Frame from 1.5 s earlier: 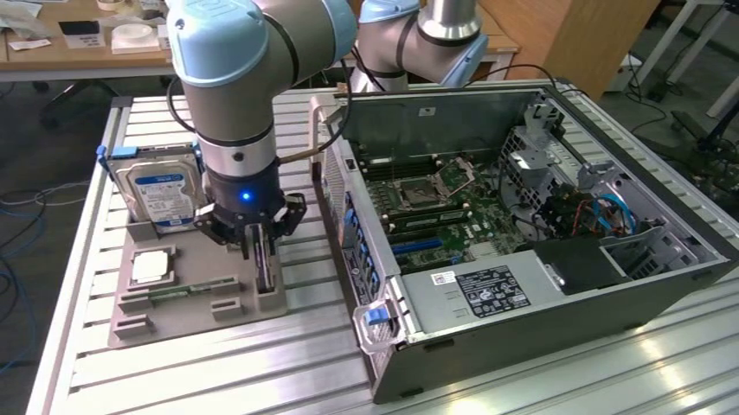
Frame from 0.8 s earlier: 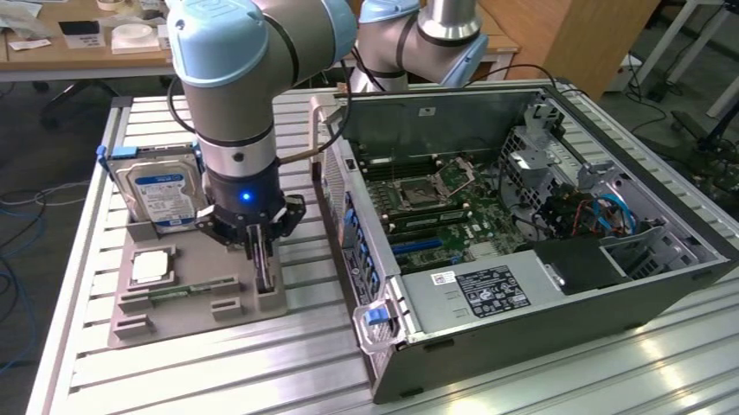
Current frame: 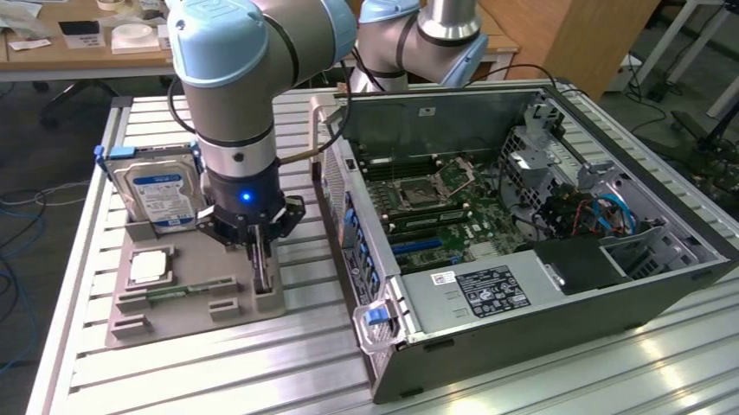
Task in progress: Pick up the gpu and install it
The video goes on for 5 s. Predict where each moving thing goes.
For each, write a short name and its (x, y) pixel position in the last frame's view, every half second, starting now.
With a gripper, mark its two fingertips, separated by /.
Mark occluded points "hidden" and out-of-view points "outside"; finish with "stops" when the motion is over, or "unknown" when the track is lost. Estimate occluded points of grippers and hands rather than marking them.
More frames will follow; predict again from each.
black graphics card: (260, 254) (259, 251) (258, 249) (258, 246) (256, 238) (254, 228) (251, 218) (249, 208) (248, 195) (246, 182) (243, 166)
gripper: (265, 253)/(251, 255) (265, 253)/(251, 255) (265, 252)/(251, 254) (264, 246)/(250, 248) (262, 238)/(248, 240) (261, 228)/(246, 230) (260, 217)/(244, 219) (258, 205)/(242, 206) (256, 191)/(240, 193) (254, 177)/(237, 179) (252, 162)/(235, 164)

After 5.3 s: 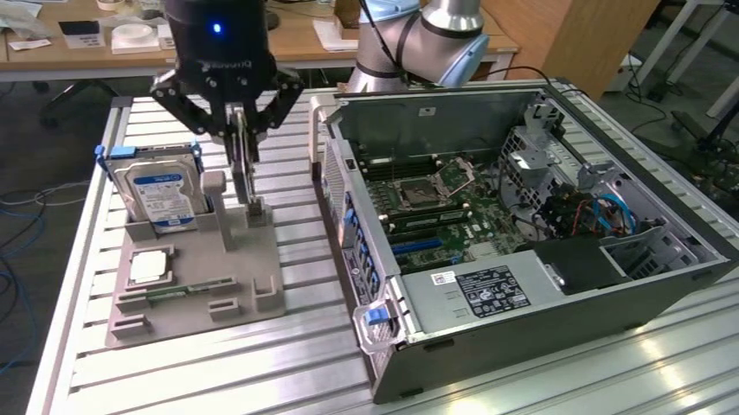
black graphics card: (241, 156) (238, 136) (235, 116) (232, 98) (232, 97) (239, 96) (247, 96) (256, 95) (264, 95) (270, 95) (275, 95)
gripper: (251, 152)/(233, 154) (249, 135)/(230, 137) (246, 117)/(227, 118) (244, 102)/(224, 103) (244, 102)/(224, 103) (251, 101)/(231, 102) (263, 101)/(243, 102) (270, 101)/(251, 102) (276, 102)/(256, 102) (280, 102)/(261, 103) (284, 102)/(265, 103)

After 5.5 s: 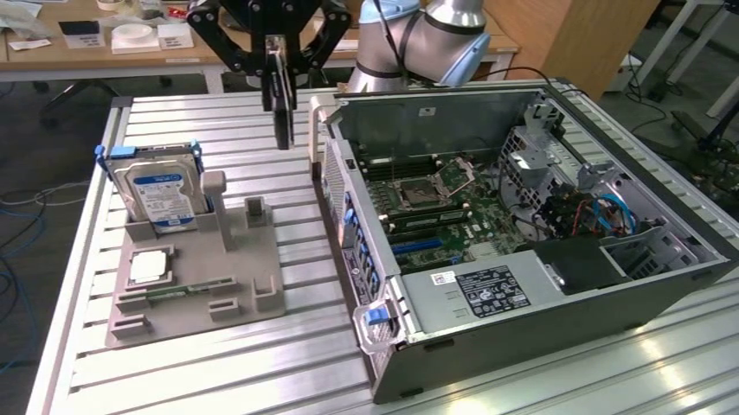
black graphics card: (279, 95) (285, 95) (290, 95) (296, 95) (301, 95) (308, 95) (315, 95) (323, 95) (331, 95) (340, 95) (349, 95)
gripper: (288, 102)/(269, 103) (292, 102)/(273, 103) (297, 102)/(278, 103) (302, 102)/(283, 103) (307, 102)/(289, 103) (314, 102)/(295, 103) (319, 102)/(301, 103) (326, 102)/(308, 102) (334, 101)/(316, 102) (343, 101)/(325, 102) (351, 101)/(333, 101)

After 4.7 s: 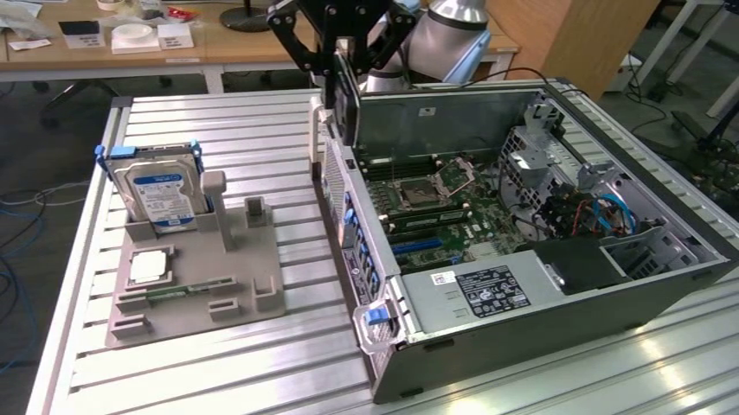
black graphics card: (344, 95) (352, 95) (360, 95) (367, 95) (380, 94) (398, 93) (405, 93) (410, 93) stops
gripper: (346, 101)/(329, 102) (354, 100)/(336, 101) (361, 100)/(344, 101) (368, 100)/(351, 101) (388, 99)/(372, 100) (397, 99)/(381, 99) (403, 99)/(387, 99) (407, 99)/(391, 99) stops

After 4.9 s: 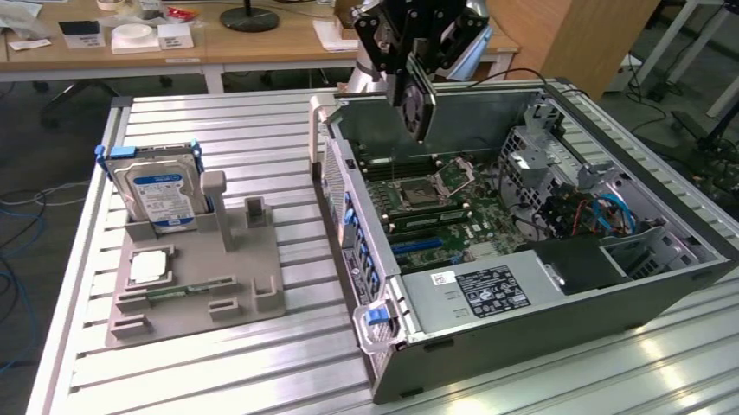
black graphics card: (415, 93) (419, 93) (424, 93) (428, 93) (431, 93) (435, 93) (439, 93) (447, 93) (456, 93) (464, 93) (473, 93)
gripper: (410, 99)/(394, 99) (413, 99)/(397, 99) (418, 98)/(402, 99) (424, 98)/(408, 99) (427, 98)/(412, 99) (430, 98)/(415, 99) (434, 98)/(419, 99) (443, 98)/(428, 99) (449, 98)/(435, 99) (457, 98)/(443, 99) (467, 98)/(453, 99)

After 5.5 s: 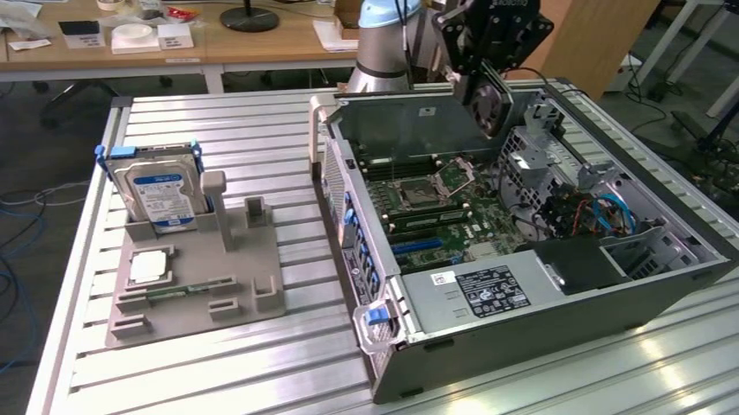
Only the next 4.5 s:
black graphics card: (482, 93) (492, 93) (502, 93) (506, 93) (510, 93) (514, 92) stops
gripper: (475, 97)/(462, 98) (486, 97)/(472, 98) (497, 97)/(484, 98) (509, 96)/(496, 97) stops

